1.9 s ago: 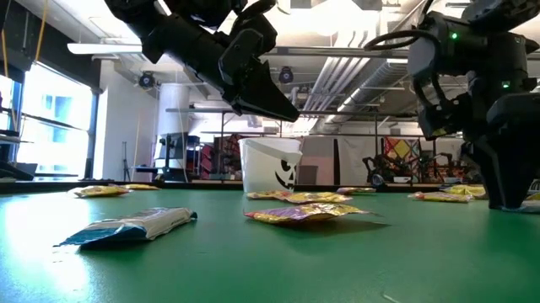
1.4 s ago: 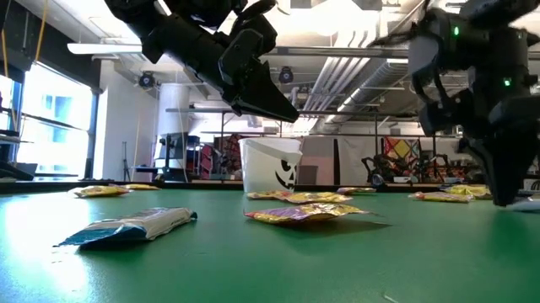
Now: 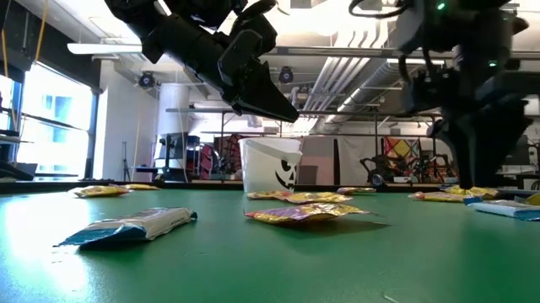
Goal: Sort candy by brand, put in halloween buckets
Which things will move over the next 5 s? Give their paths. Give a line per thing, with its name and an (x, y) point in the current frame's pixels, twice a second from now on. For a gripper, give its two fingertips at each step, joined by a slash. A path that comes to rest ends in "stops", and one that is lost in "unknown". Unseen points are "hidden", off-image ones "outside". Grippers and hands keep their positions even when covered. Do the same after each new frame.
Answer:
white and blue Hershey's bar: (506, 209) (506, 209) (504, 209) (500, 209) (498, 210) (496, 210) (495, 210) (483, 210) (469, 210) (467, 210) (452, 208)
robot's left gripper: (297, 118)/(298, 116) (296, 119)/(297, 118) (295, 120)/(296, 119) (294, 122)/(295, 120) (294, 121)/(295, 120) (328, 117)/(329, 115) (386, 143)/(390, 138) (394, 161)/(400, 153) (380, 182)/(386, 171) (385, 188)/(393, 177) (388, 202)/(398, 189)
robot's right gripper: (478, 188)/(467, 190) (483, 196)/(472, 200) (483, 206)/(480, 207) (467, 187)/(467, 187) (476, 117)/(476, 117) (516, 176)/(516, 176) (511, 206)/(511, 206) (475, 213)/(475, 213) (462, 178)/(462, 178) outside (513, 232)/(513, 232)

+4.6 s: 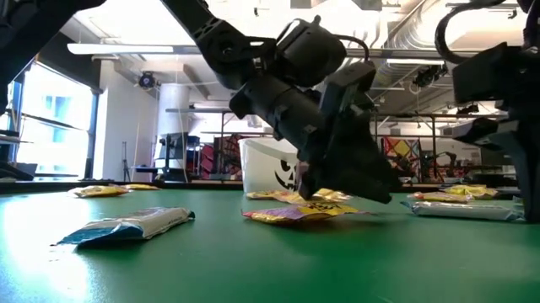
white and blue Hershey's bar: (467, 210) (449, 208) (419, 208) (409, 204) (399, 200) (388, 196) (390, 148) (414, 125) (434, 105) (468, 62) (491, 32)
robot's left gripper: (387, 201)/(396, 189) (388, 202)/(398, 189) (362, 203)/(371, 192) (360, 206)/(370, 194) (357, 209)/(361, 204) (344, 194)/(344, 194) (347, 143)/(347, 143) (372, 119)/(372, 119) (388, 95)/(388, 95) (383, 93)/(387, 88) (378, 77)/(386, 67)
robot's right gripper: outside (501, 230)/(501, 230) (478, 224)/(478, 224) (467, 222)/(467, 222) (439, 215)/(439, 215) (475, 216)/(466, 215) (434, 125)/(428, 135) (409, 106)/(409, 123) (408, 107)/(409, 113) (425, 102)/(424, 103) outside

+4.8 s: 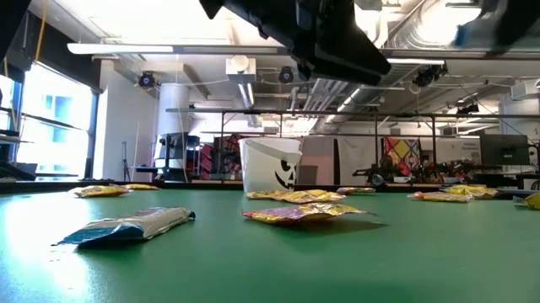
robot's left gripper: (379, 79)/(387, 70) (377, 77)/(385, 70) (375, 81)/(380, 76) (375, 81)/(377, 79) (363, 93)/(363, 93) (382, 78)/(382, 78) (290, 98)/(290, 98) (91, 105)/(91, 105) (29, 128)/(29, 128) (0, 147)/outside outside
robot's right gripper: (496, 50)/(495, 51) outside outside outside outside (502, 76)/(502, 76) (380, 104)/(380, 104) (356, 104)/(356, 104) stops

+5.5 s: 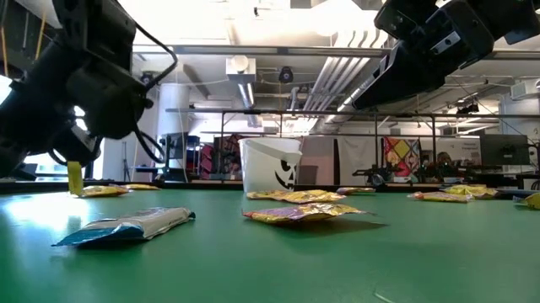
white and blue Hershey's bar: hidden hidden hidden (42, 180) (151, 156) (229, 132) (272, 114) (279, 110) (283, 114) (313, 101) (446, 40)
robot's left gripper: outside outside outside (64, 169)/(64, 169) (169, 138)/(169, 138) (240, 107)/(240, 107) (274, 83)/(274, 83) (278, 78)/(278, 78) (278, 78)/(278, 78) (287, 55)/(290, 45) (290, 36)/(294, 22)
robot's right gripper: (355, 107)/(355, 107) (355, 107)/(355, 107) (355, 107)/(355, 107) (375, 117)/(374, 117) (334, 133)/(331, 144) (286, 116)/(292, 137) (258, 87)/(271, 116) (259, 94)/(269, 113) (261, 98)/(266, 108) (268, 96)/(272, 106) (394, 71)/(393, 79)

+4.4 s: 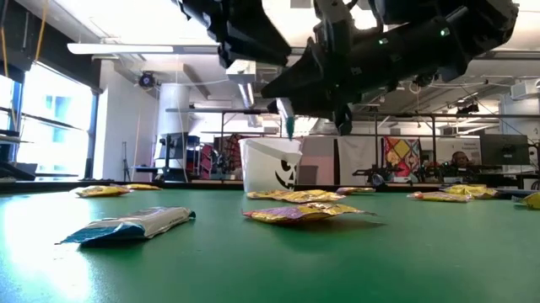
white and blue Hershey's bar: (286, 114) (419, 52) (499, 15) hidden hidden hidden hidden hidden hidden hidden hidden
white and blue Hershey's bar: (132, 226) (132, 226) (132, 226) (132, 226) (132, 226) (132, 226) (132, 226) (139, 224) (168, 215) (185, 214) (213, 212)
robot's left gripper: (286, 65)/(288, 57) (291, 34)/(295, 20) (288, 39)/(292, 27) (287, 41)/(290, 28) (282, 45)/(282, 30) (198, 75)/(170, 58) (147, 165)/(92, 163) (174, 202)/(167, 203) (194, 198)/(194, 198) (168, 201)/(168, 201) (225, 199)/(225, 199)
robot's right gripper: (263, 96)/(267, 106) (357, 79)/(357, 88) outside outside outside outside (463, 60)/(463, 60) (439, 97)/(439, 97) (440, 97)/(440, 97) (439, 97)/(439, 97) (447, 114)/(447, 114)

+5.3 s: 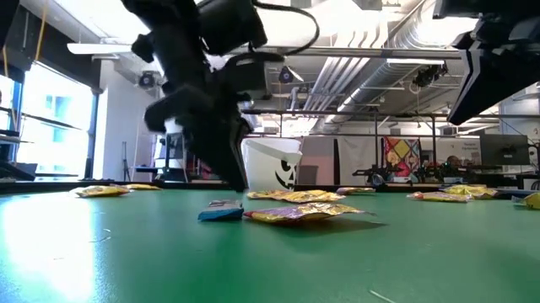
robot's left gripper: (244, 191)/(244, 192) (213, 185)/(213, 185) (234, 195)/(234, 195) (235, 202)/(235, 202) (224, 195)/(224, 195) (231, 187)/(231, 187) (240, 145)/(240, 145) (174, 152)/(173, 152) (161, 173)/(161, 173) (153, 177)/(153, 177) (169, 168)/(169, 167)
robot's right gripper: (453, 123)/(453, 123) (443, 119)/(443, 119) (450, 123)/(450, 123) (452, 124)/(452, 124) (454, 128)/(454, 128) (428, 158)/(428, 158) (362, 141)/(362, 141) (336, 149)/(336, 149) (329, 147)/(330, 147) (294, 161)/(293, 156) (253, 183)/(247, 166)

